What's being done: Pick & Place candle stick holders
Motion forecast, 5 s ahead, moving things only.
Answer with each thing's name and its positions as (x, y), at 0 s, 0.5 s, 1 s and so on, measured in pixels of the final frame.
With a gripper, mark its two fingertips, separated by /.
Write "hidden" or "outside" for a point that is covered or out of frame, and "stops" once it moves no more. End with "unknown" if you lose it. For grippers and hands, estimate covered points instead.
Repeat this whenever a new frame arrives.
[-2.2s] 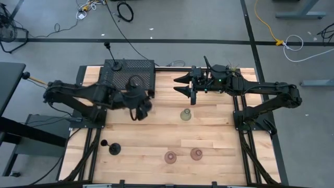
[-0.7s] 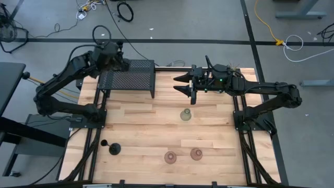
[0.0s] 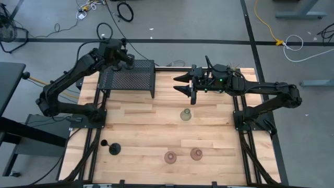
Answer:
robot's left gripper: (127, 51)/(127, 51) (126, 52)/(127, 52) (125, 50)/(125, 50) (127, 51)/(127, 51) (128, 51)/(129, 51) (128, 54)/(130, 54) (125, 55)/(126, 55) (124, 56)/(126, 56) (123, 58)/(125, 58) (126, 69)/(127, 70) (136, 89)/(136, 90)
robot's right gripper: (173, 86)/(174, 80) (173, 85)/(174, 79) (173, 85)/(174, 79) (173, 85)/(174, 79) (173, 84)/(174, 78) (173, 84)/(174, 78) (173, 84)/(174, 78) (173, 84)/(174, 78) (173, 85)/(174, 78) (173, 86)/(174, 79) (178, 94)/(179, 89)

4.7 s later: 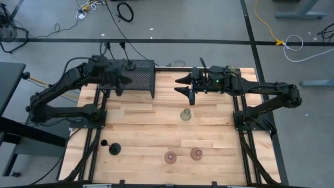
robot's left gripper: (132, 81)/(132, 82) (138, 91)/(138, 93) stops
robot's right gripper: (174, 88)/(175, 82) (184, 100)/(186, 95) (192, 113)/(194, 108) (189, 115)/(192, 110) (187, 114)/(189, 109) (182, 116)/(185, 110) (182, 114)/(184, 110) stops

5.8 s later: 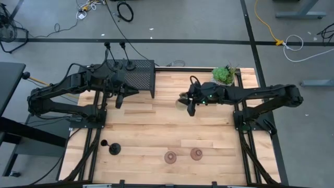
green glass candle holder: (182, 102) (179, 93) (178, 89) (178, 88) (178, 89) (177, 90) (177, 91) (177, 91) stops
robot's left gripper: (139, 91)/(139, 92) (140, 89)/(140, 91) (145, 85)/(145, 87) (160, 86)/(160, 90) (167, 86)/(167, 91) (167, 85)/(168, 93) (174, 89)/(174, 98) (175, 89)/(175, 97) (175, 89)/(175, 97) (181, 91)/(181, 99) (183, 91)/(182, 99)
robot's right gripper: (178, 100)/(180, 97) (176, 91)/(177, 87) (176, 85)/(177, 81) (176, 85)/(177, 81) (173, 87)/(174, 84) stops

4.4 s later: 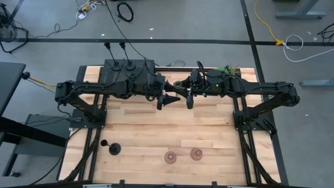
robot's left gripper: (181, 92)/(180, 100) (182, 90)/(182, 99) (185, 91)/(184, 99) (188, 91)/(187, 100) (188, 93)/(187, 101) (184, 94)/(184, 102) (179, 92)/(179, 99) (178, 94)/(178, 99) (176, 99)/(176, 99) (176, 97)/(176, 99) (174, 91)/(175, 98)

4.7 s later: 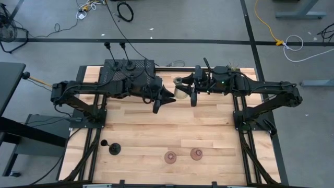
green glass candle holder: (181, 89) (179, 91) (178, 91) (178, 90) (178, 90) (178, 91) (179, 92) (179, 93) (179, 95) (169, 92) (154, 88)
robot's left gripper: (176, 95)/(176, 98) (174, 89)/(175, 96) (170, 82)/(171, 89) (173, 89)/(173, 96) (177, 87)/(177, 94) (181, 88)/(181, 96) (185, 89)/(185, 97) (185, 89)/(185, 97) (185, 90)/(184, 95) (181, 91)/(181, 94) (159, 81)/(160, 84)
robot's right gripper: (175, 88)/(176, 84) (175, 88)/(176, 84) (175, 89)/(176, 86) (175, 88)/(176, 85) (175, 88)/(176, 85) (175, 89)/(176, 85) (175, 89)/(176, 85) (176, 89)/(176, 85) (182, 88)/(183, 81) (191, 84)/(194, 77) (192, 85)/(195, 78)

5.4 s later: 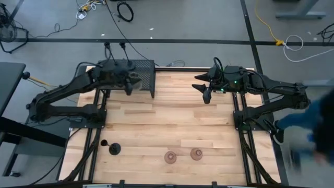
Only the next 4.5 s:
green glass candle holder: (135, 82) (116, 80) (112, 81) (109, 82) stops
robot's left gripper: (139, 76)/(141, 79) (119, 74)/(122, 76) (113, 73)/(116, 75) (112, 74)/(116, 75) (110, 72)/(114, 73) (111, 70)/(115, 71) (111, 69)/(115, 70) (112, 71)/(118, 72) (112, 70)/(119, 72) (113, 64)/(119, 66)

